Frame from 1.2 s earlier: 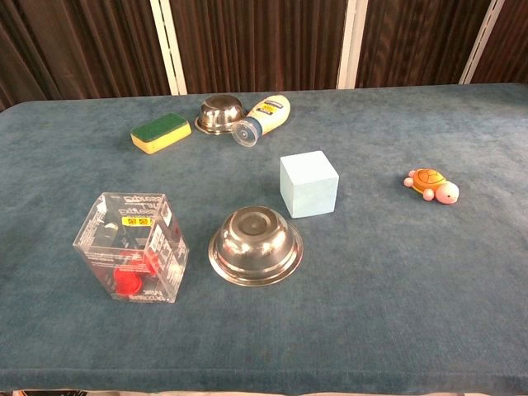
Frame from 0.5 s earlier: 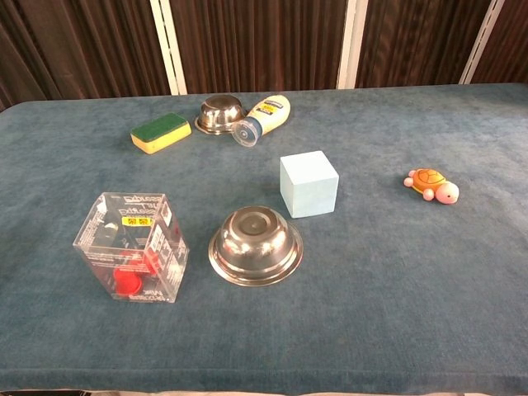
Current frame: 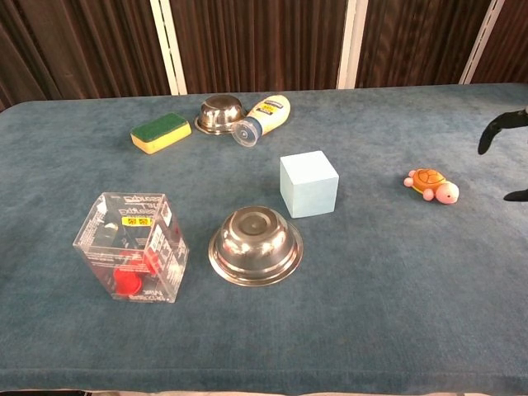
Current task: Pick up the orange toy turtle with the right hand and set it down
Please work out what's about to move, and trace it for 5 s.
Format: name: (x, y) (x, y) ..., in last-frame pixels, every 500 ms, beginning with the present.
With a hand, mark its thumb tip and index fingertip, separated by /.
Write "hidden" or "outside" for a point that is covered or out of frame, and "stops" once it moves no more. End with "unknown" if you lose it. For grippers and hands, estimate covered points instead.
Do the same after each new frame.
orange toy turtle: (431, 185) (429, 185) (427, 185) (426, 185) (425, 185) (425, 186) (420, 186) (416, 184) (413, 181) (412, 177) (410, 183)
right robot hand: (504, 198)/(480, 153) (458, 199)/(445, 164) (436, 205)/(430, 172) (431, 198)/(430, 175) (428, 196)/(429, 175) (435, 199)/(433, 172) (448, 206)/(434, 162) (441, 199)/(432, 159) (428, 195)/(425, 164) (418, 190)/(419, 167) (422, 200)/(417, 166)

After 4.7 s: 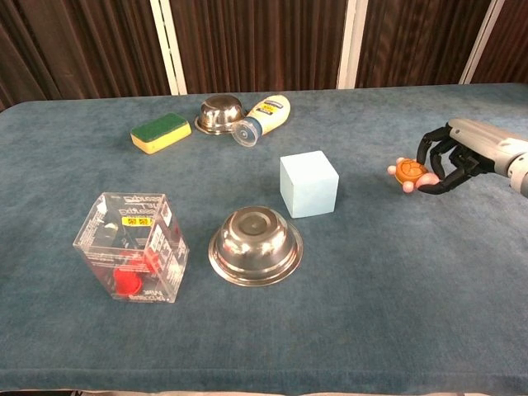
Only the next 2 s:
orange toy turtle: (413, 174) (408, 189) stops
right robot hand: (418, 188)/(420, 164) (425, 208)/(415, 167) (452, 202)/(430, 140) outside outside

